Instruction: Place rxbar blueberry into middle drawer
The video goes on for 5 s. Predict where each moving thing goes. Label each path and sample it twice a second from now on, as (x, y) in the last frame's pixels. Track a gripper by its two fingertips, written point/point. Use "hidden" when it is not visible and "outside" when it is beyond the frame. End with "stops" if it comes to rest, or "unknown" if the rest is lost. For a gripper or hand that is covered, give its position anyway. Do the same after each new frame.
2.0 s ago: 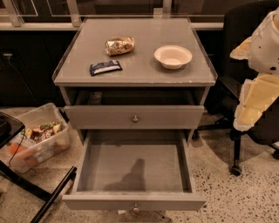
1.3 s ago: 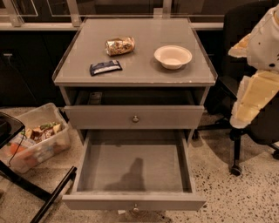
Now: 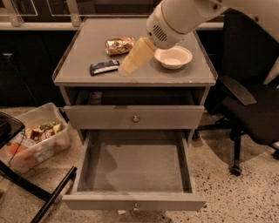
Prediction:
robot gripper with yellow fingers: (122, 73)/(149, 33) (118, 68)/(148, 30) (117, 67)/(148, 29) (110, 72)/(137, 39) (100, 75)/(125, 45) (93, 74)/(116, 49) (87, 73)/(110, 51) (82, 71)/(105, 51) (86, 71)/(103, 55) (91, 70)/(102, 58) (95, 71)/(99, 64)

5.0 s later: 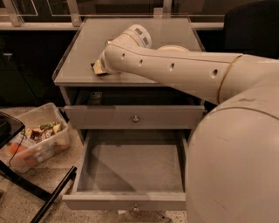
blue RXBAR snack bar: (107, 67) (109, 65) (110, 65) (112, 73) (116, 98) (145, 129) (155, 139) (152, 143) (145, 151) (135, 151) (124, 150)
robot gripper with yellow fingers: (95, 71)/(99, 64) (98, 70)/(102, 62) (99, 70)/(103, 62) (101, 79)/(105, 70) (106, 105)/(109, 96) (137, 136)/(139, 127) (148, 146)/(149, 138) (146, 149)/(147, 142) (139, 156)/(140, 150) (130, 156)/(131, 150) (120, 155)/(121, 149)

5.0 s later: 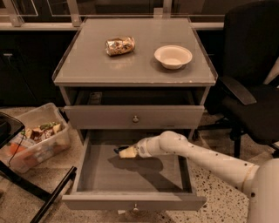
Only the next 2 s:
blue RXBAR snack bar: (124, 150) (122, 159) (120, 169) stops
robot gripper with yellow fingers: (120, 155)/(121, 149) (119, 165)/(119, 159) (119, 175)/(117, 169) stops

